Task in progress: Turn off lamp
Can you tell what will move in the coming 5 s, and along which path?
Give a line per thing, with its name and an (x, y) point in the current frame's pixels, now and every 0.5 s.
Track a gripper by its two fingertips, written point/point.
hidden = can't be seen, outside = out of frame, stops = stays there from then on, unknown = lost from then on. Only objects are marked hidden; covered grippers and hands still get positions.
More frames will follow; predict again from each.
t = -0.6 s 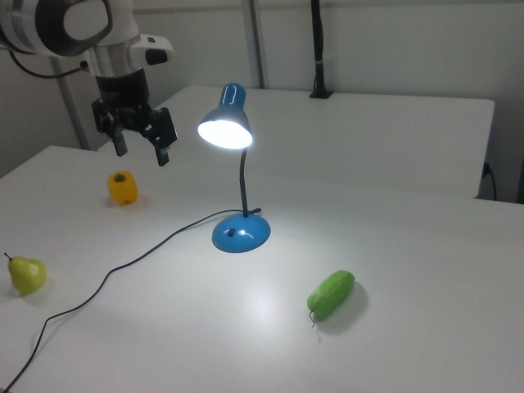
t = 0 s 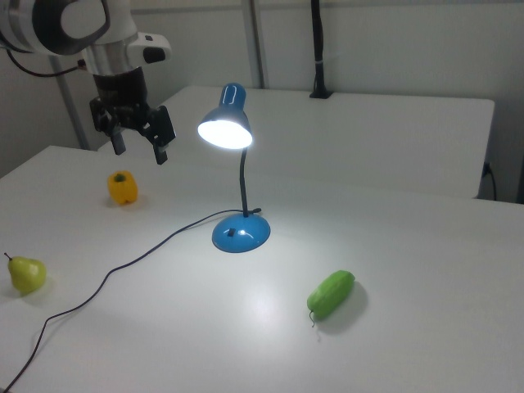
gripper: (162, 161)/(124, 153) (156, 164)/(132, 159) (147, 165)/(141, 164) (144, 171)/(144, 171) (144, 186)/(143, 185) (161, 207)/(160, 207) (182, 216)/(181, 216) (205, 218)/(205, 218) (222, 216)/(222, 216) (231, 217)/(231, 217) (232, 223)/(232, 223)

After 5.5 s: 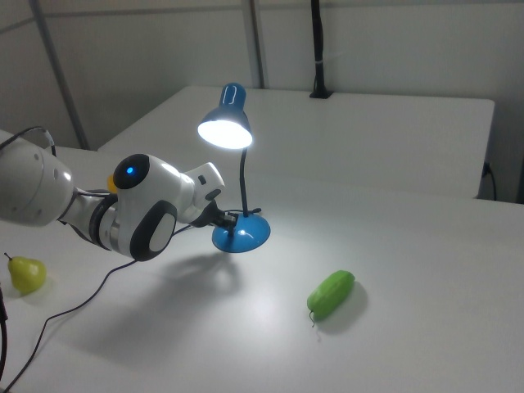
gripper: (232, 227)/(231, 227) (234, 227)/(234, 227) (234, 230)/(233, 230) (234, 229)/(233, 229) (231, 227)/(231, 227) (231, 229)/(231, 228) (231, 232)/(230, 232) (213, 239)/(211, 238) (187, 230)/(156, 223) (156, 183)/(127, 169) (164, 161)/(129, 151)

